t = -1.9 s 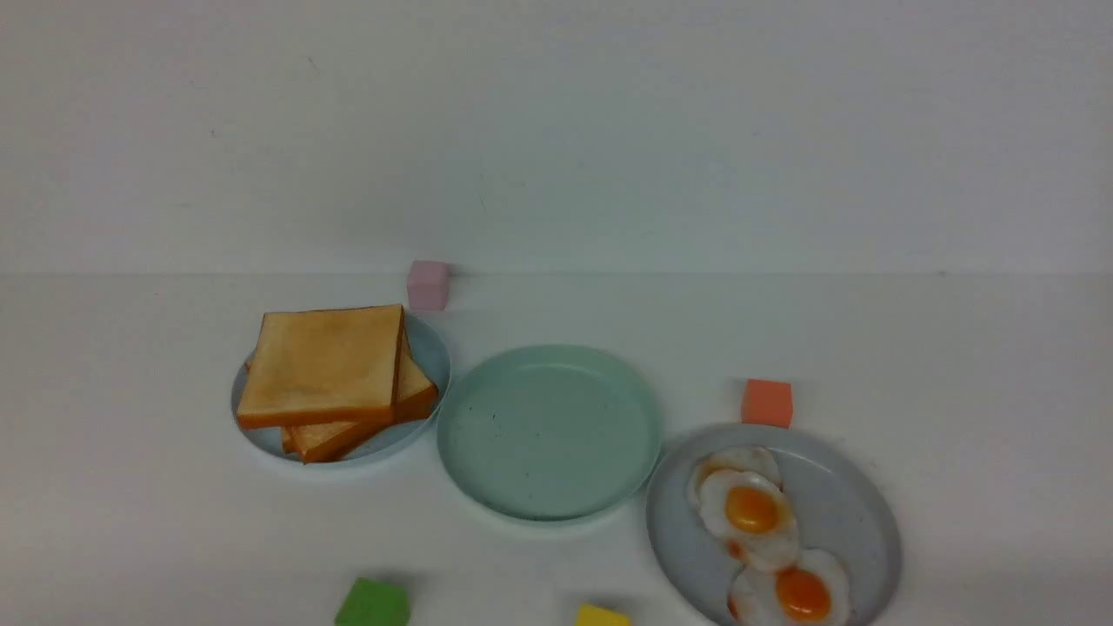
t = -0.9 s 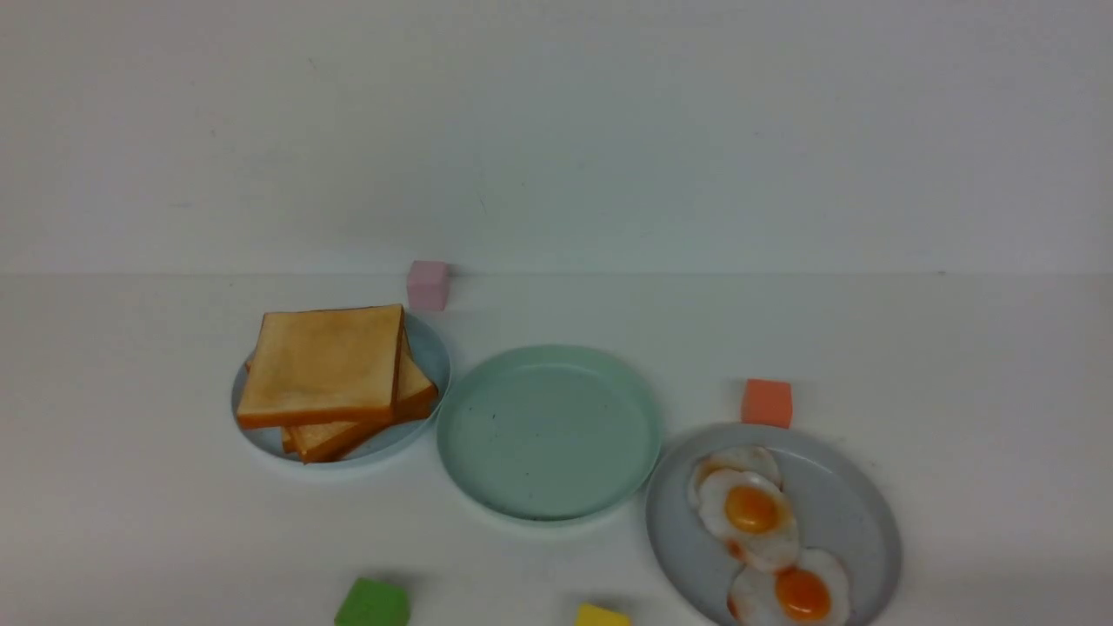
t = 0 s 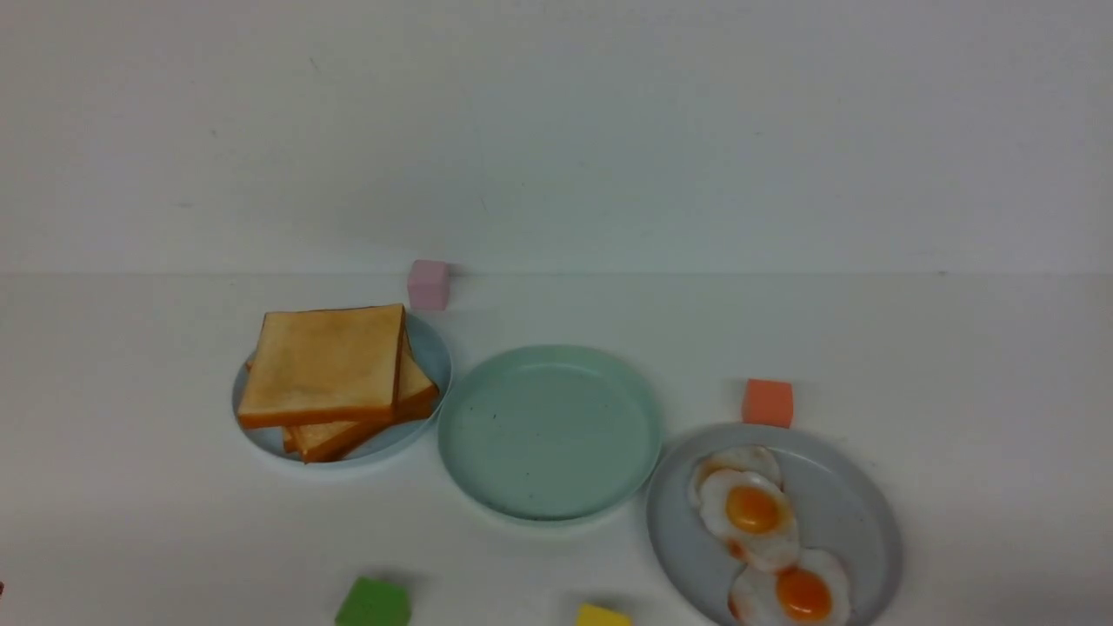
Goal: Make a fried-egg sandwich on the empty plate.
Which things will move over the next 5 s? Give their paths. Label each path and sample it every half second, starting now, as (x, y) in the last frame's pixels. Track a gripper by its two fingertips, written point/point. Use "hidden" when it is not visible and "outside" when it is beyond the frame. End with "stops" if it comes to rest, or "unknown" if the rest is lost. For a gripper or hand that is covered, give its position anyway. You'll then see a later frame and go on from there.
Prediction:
slice of toast: (323, 365) (323, 365) (323, 365) (323, 365) (323, 365) (323, 365) (322, 352) (364, 356) (470, 386) (550, 423) (543, 440)
robot's left gripper: outside outside outside (2, 307)/(47, 285) (188, 375)/(222, 356) (227, 399)/(274, 375) (258, 407)/(279, 396) (301, 291)/(311, 286) (501, 382)/(510, 379) (487, 441)/(502, 434) (456, 408)/(508, 390)
robot's right gripper: outside outside outside outside (962, 451)/(1002, 456) (946, 487)/(984, 490) (959, 529)/(999, 532) (959, 533)/(999, 536) (946, 520)/(984, 523) (946, 520)/(984, 523) (937, 511)/(975, 515)

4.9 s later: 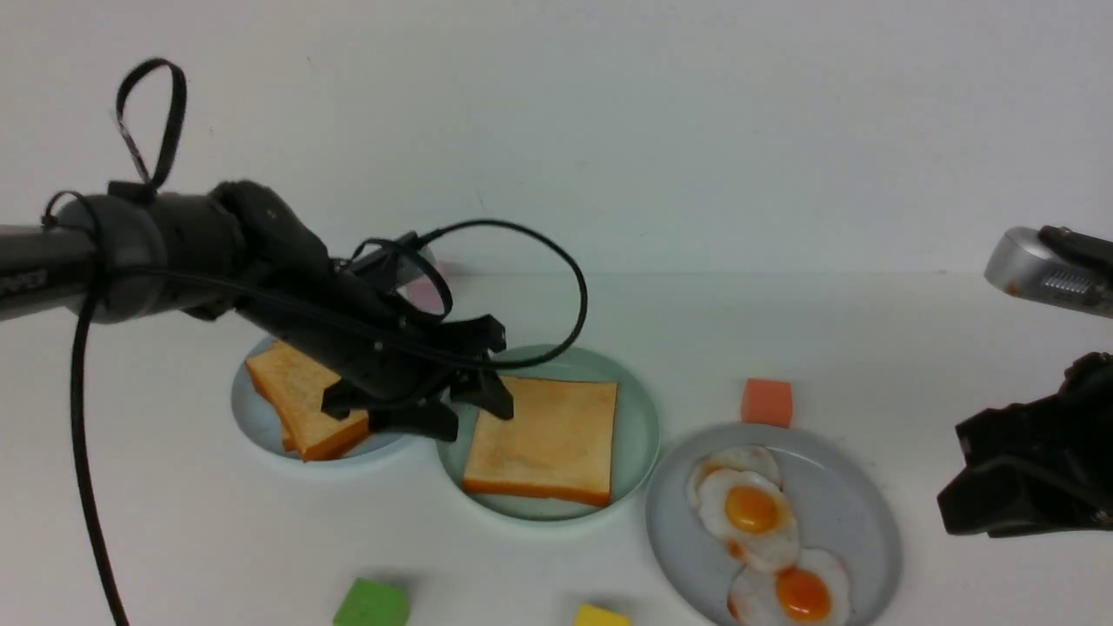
fried egg: (748, 518) (748, 518) (748, 518) (743, 493) (735, 451) (727, 410) (628, 395) (534, 409) (536, 421) stops
robot's left gripper: (461, 432)/(511, 412) (457, 342)/(486, 343) (564, 538)/(564, 538) (558, 547)/(558, 547) (557, 549)/(557, 549) (521, 547)/(523, 548) (366, 512)/(369, 513) (289, 549)/(292, 551) (305, 440)/(308, 440) (230, 375)/(235, 370) (234, 394)/(266, 353)
robot's right gripper: (944, 516)/(982, 519) (856, 484)/(893, 489) (792, 490)/(822, 499) (761, 506)/(796, 518) (758, 511)/(774, 517) (789, 465)/(794, 466) (599, 330)/(605, 330) (559, 408)/(573, 410) (593, 235)/(637, 232) (596, 355)/(596, 354) (579, 411)/(580, 411)

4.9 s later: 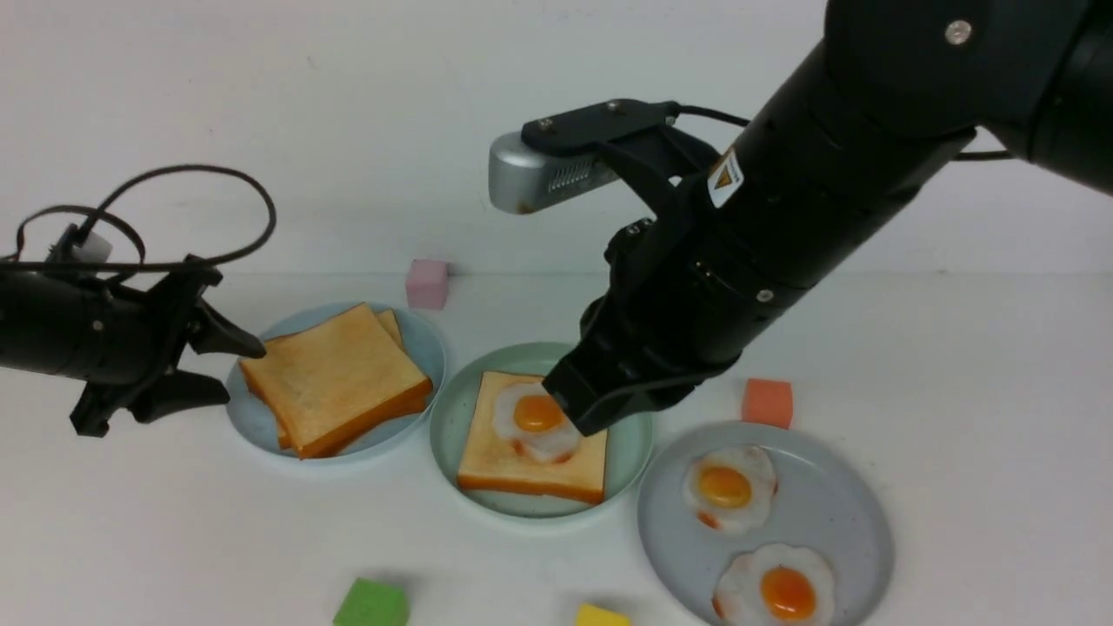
slice of toast: (337, 381) (341, 376) (350, 369) (464, 362) (561, 396) (547, 404) stops
robot's left gripper: (230, 390)/(262, 349) (267, 378)/(284, 355) (277, 353)/(279, 351) (436, 344)/(438, 342) (501, 365)/(503, 364) (490, 366)/(493, 365) (477, 363)/(497, 355) (484, 307)/(512, 297) (363, 404)/(363, 404) outside outside
robot's right gripper: (579, 414)/(579, 414) (582, 416)/(584, 415) (594, 434)/(596, 432) (629, 435)/(632, 433) (669, 419)/(675, 416) (669, 419)/(679, 414) (672, 417)/(685, 410) (762, 337)/(778, 330) (1056, 444)/(1064, 439) (1080, 504)/(1080, 504) (1078, 503)/(1079, 503)

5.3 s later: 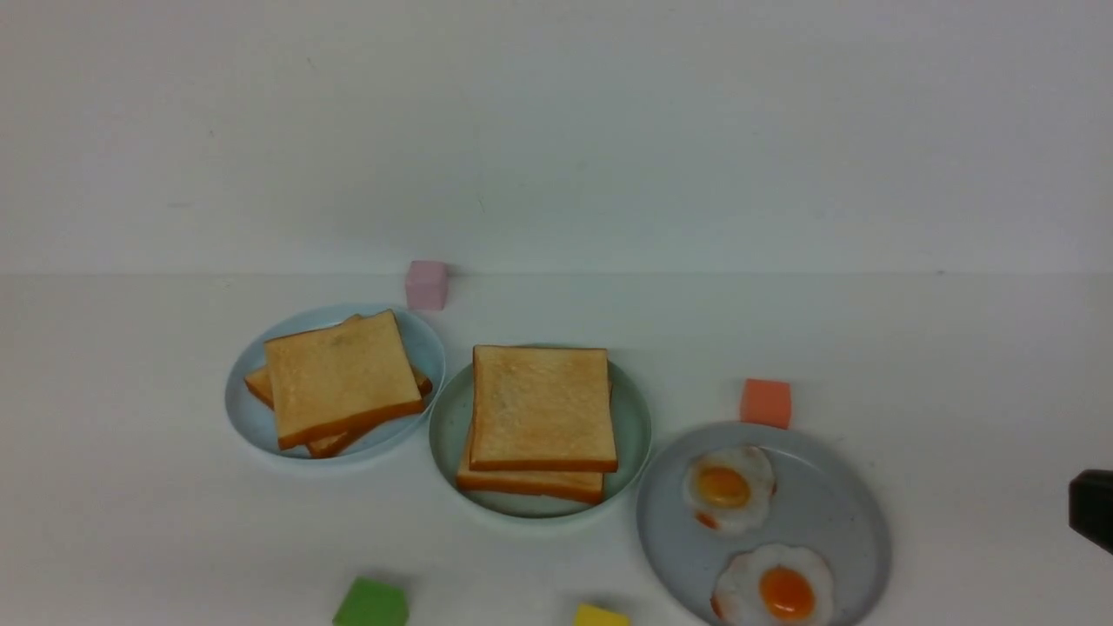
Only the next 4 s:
robot's right gripper: (1078, 503)/(1080, 502) (1078, 503)/(1082, 500) (1078, 504)/(1082, 500) outside outside outside outside stops

